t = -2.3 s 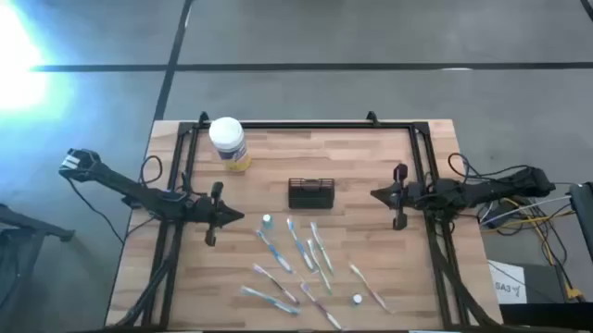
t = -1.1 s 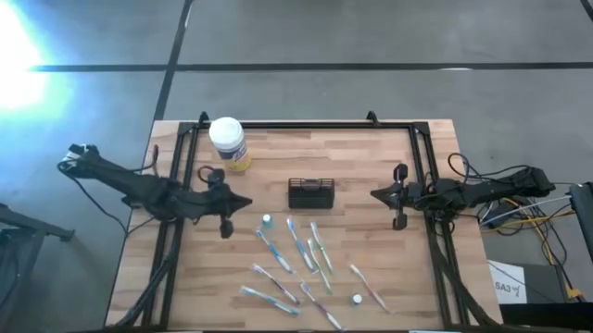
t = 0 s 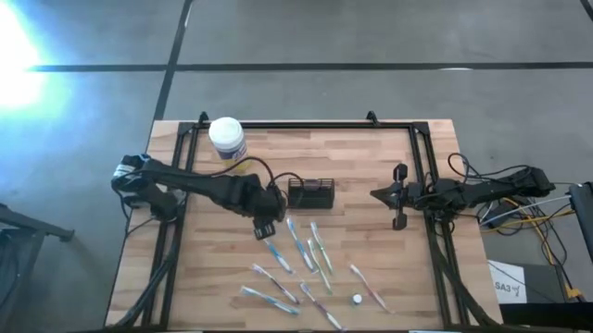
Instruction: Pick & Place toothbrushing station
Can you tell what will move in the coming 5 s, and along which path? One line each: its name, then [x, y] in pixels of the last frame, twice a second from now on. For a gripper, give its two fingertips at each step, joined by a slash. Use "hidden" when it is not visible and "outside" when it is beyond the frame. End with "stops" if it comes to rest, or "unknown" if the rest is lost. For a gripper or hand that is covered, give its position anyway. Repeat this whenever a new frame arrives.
robot's left gripper: [265, 201]/[269, 214] [272, 201]/[276, 213] [265, 209]/[271, 219] [266, 211]/[271, 222] [267, 211]/[272, 222] [268, 212]/[272, 222] [269, 215]/[271, 220] [285, 201]/[286, 207] [300, 170]/[301, 176] [305, 181]/[304, 187] [307, 182]/[307, 188]

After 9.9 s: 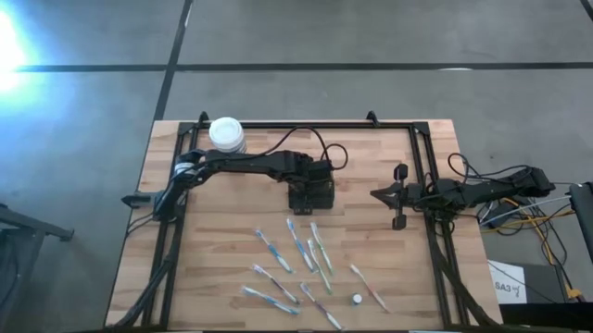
robot's left gripper: [309, 188]/[309, 196] [308, 187]/[308, 196] [307, 187]/[307, 195] [308, 186]/[307, 194] [309, 185]/[307, 192] [308, 191]/[306, 197] [310, 191]/[307, 200] [310, 189]/[307, 200] [310, 186]/[306, 197] [289, 180]/[289, 187] [266, 188]/[266, 188]
robot's right gripper: [370, 193]/[370, 193] [370, 193]/[370, 193] [370, 194]/[370, 193] [370, 194]/[370, 193] [370, 194]/[370, 194] [369, 194]/[369, 194] [369, 194]/[369, 194] [369, 194]/[369, 194] [369, 194]/[369, 194] [369, 195]/[369, 195] [366, 205]/[366, 205]

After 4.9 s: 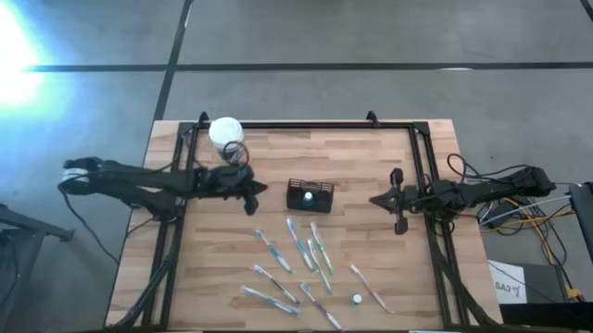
robot's left gripper: [268, 186]/[268, 186] [268, 192]/[268, 192] [284, 193]/[284, 193] [280, 193]/[280, 193] [281, 200]/[281, 200] [284, 203]/[284, 203] [285, 203]/[285, 203] [283, 207]/[283, 208] [266, 203]/[266, 203] [239, 199]/[239, 199] [231, 202]/[231, 203]
robot's right gripper: [368, 202]/[368, 201] [357, 212]/[357, 212] [335, 220]/[335, 220] [324, 224]/[324, 224] [325, 217]/[325, 217] [327, 211]/[327, 211] [327, 208]/[327, 208] [325, 212]/[325, 212] [336, 216]/[336, 216] [365, 203]/[365, 203] [368, 202]/[368, 202]

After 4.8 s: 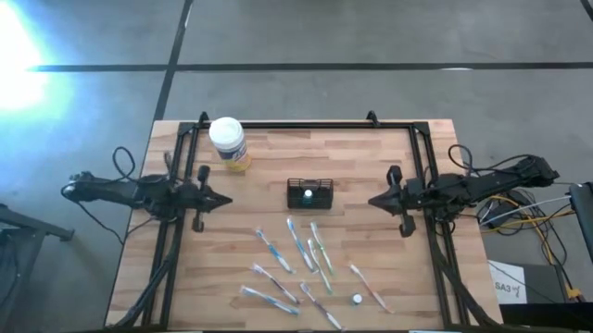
robot's right gripper: [368, 202]/[368, 202] [367, 203]/[367, 203] [362, 208]/[362, 207] [363, 206]/[363, 206] [359, 216]/[359, 213] [364, 273]/[358, 261] [366, 295]/[359, 284] [362, 301]/[354, 291] [367, 311]/[357, 302] [366, 307]/[355, 303] [363, 303]/[353, 300]

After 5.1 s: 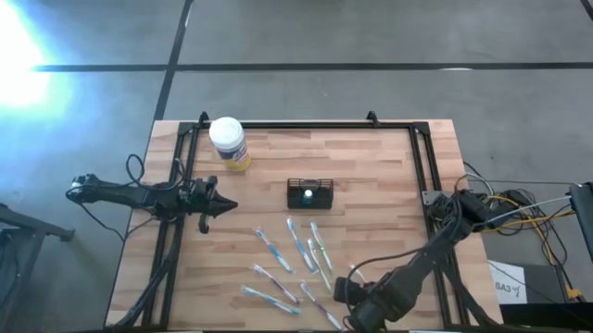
teal toothpaste tube: hidden hidden hidden hidden hidden [346, 296] [353, 266] [360, 235] [363, 220] [362, 214] [361, 210]
robot's right gripper: [363, 301]/[353, 298] [361, 302]/[350, 299] [362, 304]/[353, 301] [362, 305]/[354, 302] [361, 303]/[355, 300] [353, 297]/[348, 292] [363, 258]/[358, 251] [376, 227]/[373, 221] [375, 218]/[372, 212] [371, 213]/[370, 207] [371, 207]/[370, 202]

